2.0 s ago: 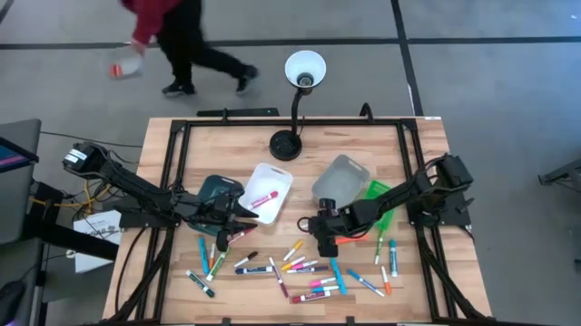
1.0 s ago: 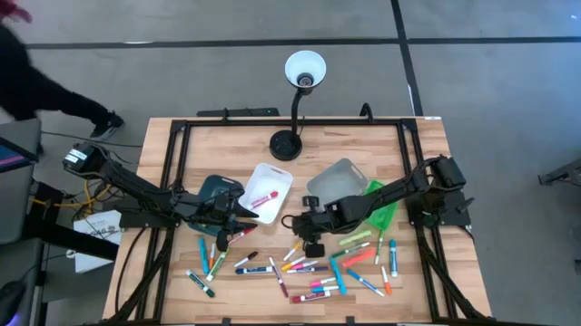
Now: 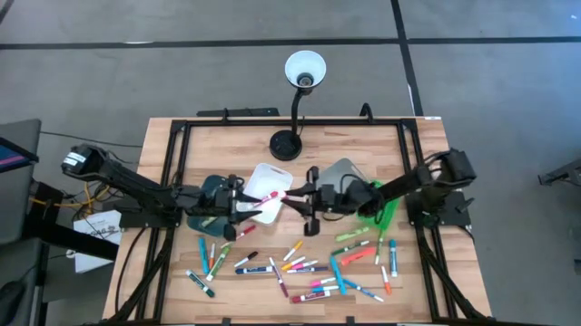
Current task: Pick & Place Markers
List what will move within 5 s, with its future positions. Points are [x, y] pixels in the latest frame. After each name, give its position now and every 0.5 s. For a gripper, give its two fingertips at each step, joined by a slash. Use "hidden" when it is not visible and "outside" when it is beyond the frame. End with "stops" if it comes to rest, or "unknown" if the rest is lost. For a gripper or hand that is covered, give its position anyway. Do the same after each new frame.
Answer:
pink highlighter: [282, 196] [269, 194] [269, 195] [267, 195] [245, 189] [228, 195] [222, 198] [219, 199] stops
thin blue marker: [363, 290] [364, 288] [365, 284] [367, 281] [368, 277] stops
robot's left gripper: [263, 201]/[263, 211] [277, 194]/[278, 209] [279, 195]/[280, 203] [279, 198]/[279, 203] [251, 187]/[252, 191] [226, 205]/[228, 208] [213, 214]/[216, 217] [218, 214]/[222, 220] [221, 227]/[224, 232] [214, 253]/[217, 257] [212, 263]/[216, 269]
robot's right gripper: [280, 199]/[280, 194] [266, 199]/[267, 194] [266, 199]/[267, 193] [267, 199]/[269, 190] [290, 205]/[292, 190] [293, 206]/[294, 192] stops

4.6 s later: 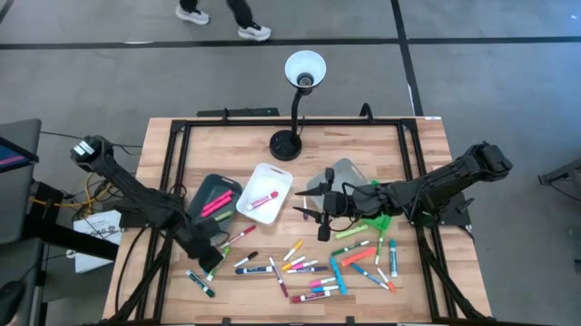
light green dry-erase marker: [218, 264] [218, 262] [219, 260] [232, 242] [253, 203] [263, 188] [266, 193] [270, 197] [273, 203] stops
dark green dry-erase marker: [201, 283] [196, 289] [192, 296] [188, 301] [183, 306] stops
blue highlighter: [203, 255] [192, 252] [180, 249] [175, 247] [175, 247] [175, 247] [175, 247] [175, 247] [175, 247] [175, 247] hidden
robot's left gripper: [212, 258]/[216, 263] [213, 262]/[217, 267] [217, 260]/[220, 262] [234, 252]/[235, 255] [260, 192]/[262, 195] [262, 188]/[264, 191] [263, 188]/[265, 193] [266, 185]/[269, 190] [254, 217]/[253, 223] [233, 278]/[229, 285] [195, 297]/[193, 302]
robot's right gripper: [293, 207]/[295, 195] [294, 207]/[295, 196] [294, 207]/[295, 196] [291, 209]/[292, 198] [285, 199]/[287, 189] [287, 196]/[288, 186] stops

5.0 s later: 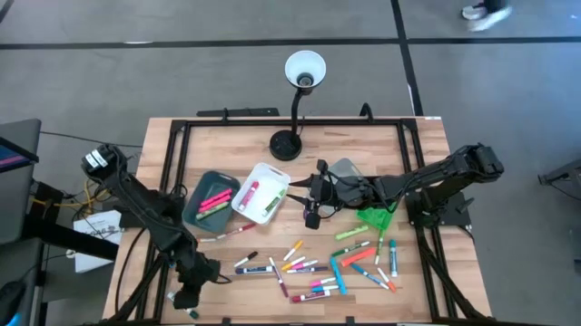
light green dry-erase marker: [273, 203] [273, 203] [273, 203] [273, 203] [273, 203] [273, 203] [273, 203] [273, 202] [270, 198] stops
dark green dry-erase marker: [183, 305] [182, 306] hidden hidden [205, 285] [231, 248] [254, 202] [260, 187] [259, 188] [253, 187] [252, 189]
robot's left gripper: [195, 297]/[193, 302] [176, 305]/[174, 311] [180, 305]/[178, 312] [185, 300]/[183, 306] [212, 276]/[212, 280] [234, 252]/[235, 256] [257, 194]/[259, 198] [257, 188]/[260, 191] [259, 190]/[262, 195] [262, 189]/[264, 194] [246, 211]/[248, 217]

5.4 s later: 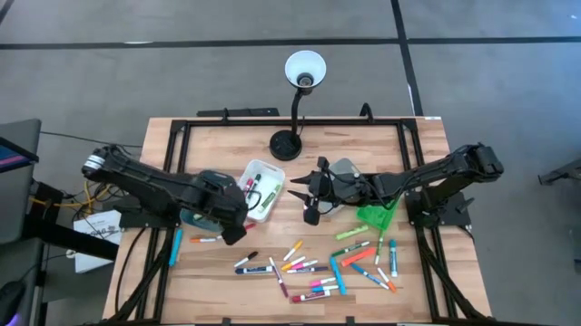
pink highlighter: hidden [212, 197] [212, 197] [212, 200] [212, 204] [216, 210] [221, 217] stops
light green dry-erase marker: [269, 197] [269, 198] [269, 198] [269, 198] [269, 198] [273, 198] [279, 197] [282, 196] stops
blue highlighter: [175, 247] [175, 247] [175, 247] [175, 248] [174, 249] [183, 255] [193, 262] [203, 256] [213, 243] [225, 225] [229, 212]
dark teal bin: [208, 201] [208, 201] [208, 201] [206, 203] [205, 205] [210, 209] [217, 212] stops
orange-capped marker: [203, 240] hidden hidden hidden hidden hidden [218, 260] stops
robot's left gripper: [228, 217]/[232, 222] [194, 256]/[198, 261] [177, 248]/[181, 252] [174, 243]/[178, 246] [174, 244]/[178, 247] [192, 254]/[196, 258] [200, 260]/[204, 264] [203, 260]/[205, 262] [210, 254]/[212, 256] [230, 217]/[231, 219] [231, 206]/[234, 209]

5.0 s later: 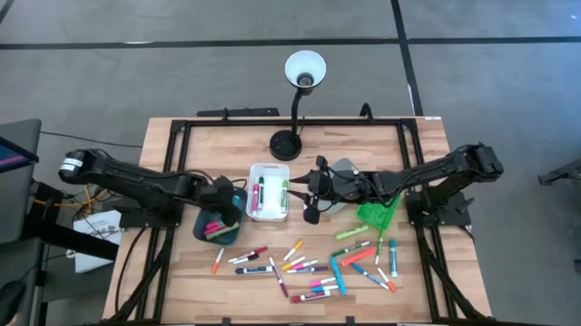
robot's left gripper: [231, 206]/[234, 209] [229, 206]/[233, 211] [233, 199]/[237, 203] [259, 197]/[259, 203] [268, 201]/[268, 208] [271, 201]/[270, 207] [272, 194]/[272, 201] stops
robot's right gripper: [287, 190]/[289, 182] [287, 193]/[289, 184] [288, 195]/[290, 187] [294, 210]/[294, 201] [301, 239]/[300, 230] [293, 261]/[292, 253] [293, 257]/[291, 249] [294, 254]/[291, 246] [295, 252]/[294, 249] [297, 236]/[296, 233] [347, 210]/[348, 207]

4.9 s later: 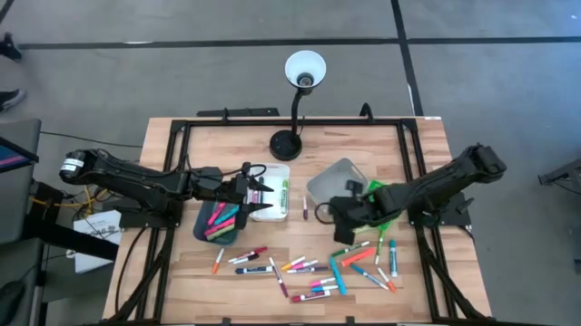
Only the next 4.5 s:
robot's right gripper: [335, 213]/[335, 210] [371, 207]/[372, 205] [371, 214]/[373, 211] [368, 212]/[372, 206] [364, 234]/[368, 227] [386, 273]/[392, 266] [383, 281]/[388, 275] [380, 278]/[382, 276] [373, 266]/[373, 266] [381, 278]/[384, 274]

